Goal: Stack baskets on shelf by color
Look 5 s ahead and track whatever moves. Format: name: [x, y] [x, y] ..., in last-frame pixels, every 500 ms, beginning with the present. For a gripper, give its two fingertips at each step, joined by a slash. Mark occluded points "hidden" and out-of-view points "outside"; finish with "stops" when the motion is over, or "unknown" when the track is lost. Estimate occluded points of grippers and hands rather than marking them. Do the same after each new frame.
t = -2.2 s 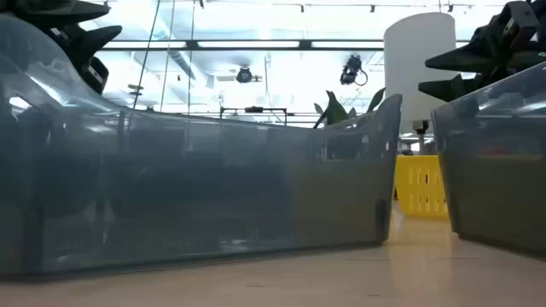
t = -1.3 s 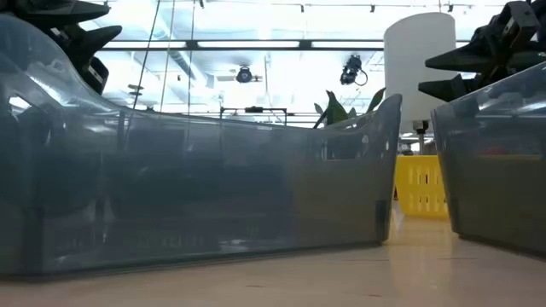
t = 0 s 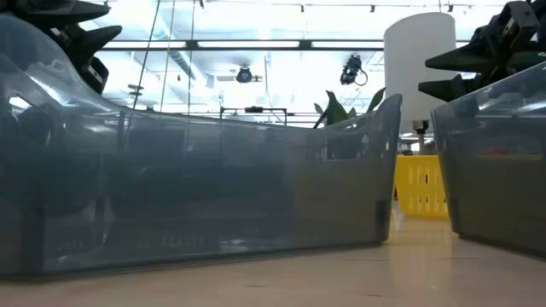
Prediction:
robot's right gripper: [423, 64]/[416, 86] [421, 44]/[415, 65] [425, 25]/[419, 47] [428, 35]/[415, 60] [409, 68]/[397, 89] [392, 87]/[380, 106] [339, 57]/[332, 79] [223, 20]/[235, 52] [243, 56]/[232, 88] [265, 163]/[235, 155] [265, 202]/[256, 196]

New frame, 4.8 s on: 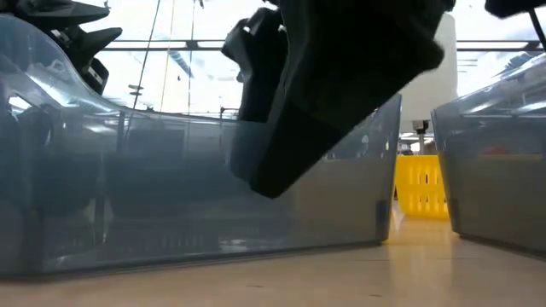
translucent gray plastic bin: [193, 175] [196, 174] [203, 95] hidden hidden hidden [507, 9] [505, 26] [504, 50] [503, 64] [503, 64]
robot's right gripper: [260, 191]/[239, 179] [270, 201]/[269, 200] [307, 124]/[307, 124] outside outside outside outside outside outside outside outside

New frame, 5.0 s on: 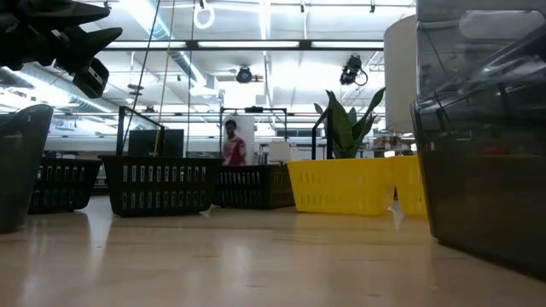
translucent gray plastic bin: [503, 64] [503, 66] [507, 79] [510, 96] [508, 117] [508, 121] [508, 121] [508, 121] [508, 121] [498, 119] [481, 112]
translucent gray plastic bin: [502, 165] [502, 165] [506, 165] [510, 165] [507, 164] [507, 164] [507, 164] [507, 164] [507, 164] [498, 163] [481, 160]
robot's right gripper: outside [485, 52]/[457, 60] [478, 78]/[475, 78] [475, 75]/[474, 75] [488, 69]/[457, 79] outside outside outside outside outside outside

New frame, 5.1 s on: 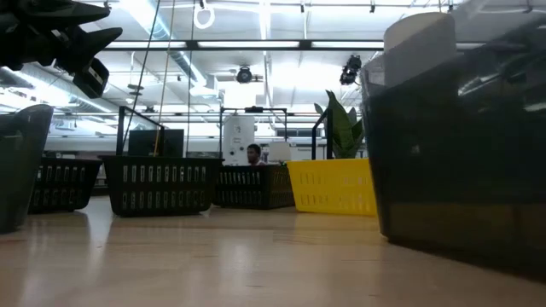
translucent gray plastic bin: [478, 111] [397, 47] [401, 77] [401, 111] stops
translucent gray plastic bin: [478, 159] [399, 96] [401, 124] [399, 160] stops
robot's left gripper: [119, 33]/[107, 15] [119, 33]/[107, 15] [119, 33]/[107, 15] [119, 33]/[107, 15] [121, 33]/[109, 15] [117, 18]/outside outside outside stops
robot's right gripper: outside outside [530, 79]/[506, 88] [491, 52]/[442, 79] outside outside outside outside outside outside outside

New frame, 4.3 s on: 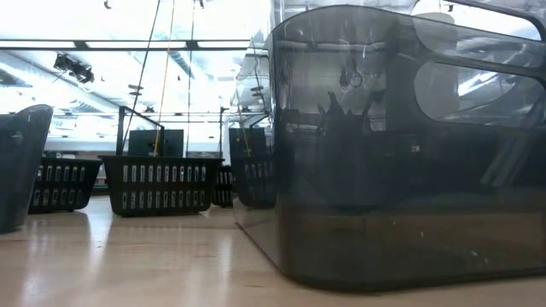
translucent gray plastic bin: [401, 111] [401, 111] [401, 111] [401, 111] [401, 111] [401, 111] [401, 111] [401, 111] [403, 111] [313, 112] [216, 118]
translucent gray plastic bin: [399, 160] [399, 160] [399, 160] [399, 160] [399, 160] [399, 160] [399, 160] [399, 160] [401, 160] [310, 160] [215, 160]
translucent gray plastic bin: [10, 169] [16, 171] [22, 173] [34, 175] [48, 107] [116, 20] [205, 12] [294, 4] [311, 38] [281, 59] [217, 72]

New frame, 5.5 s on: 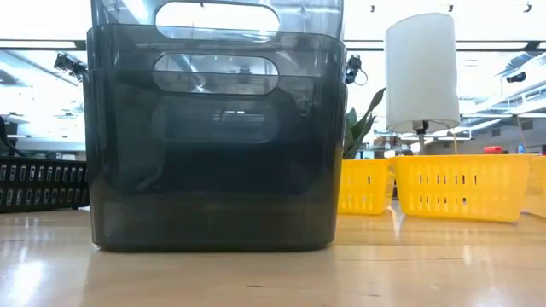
translucent gray plastic bin: [216, 118] [216, 118] [216, 118] [208, 99] [199, 44] [191, 45] [184, 88] [177, 132] [171, 145] [168, 149] [168, 149]
translucent gray plastic bin: [215, 160] [215, 160] [215, 160] [207, 141] [198, 75] [190, 67] [183, 106] [176, 144] [170, 156] stops
translucent gray plastic bin: [217, 81] [217, 81] [217, 81] [210, 64] [199, 23] [191, 31] [184, 76] [178, 121] [171, 135] [169, 139] [169, 139]
robot's left gripper: outside [247, 50]/outside [217, 104]/[207, 85] [167, 105]/[165, 102] outside [160, 2]/[159, 1] [156, 71]/[155, 70] [162, 129]/[162, 129] [161, 137]/[160, 137] [158, 130]/[152, 134] [170, 90]/[165, 91]

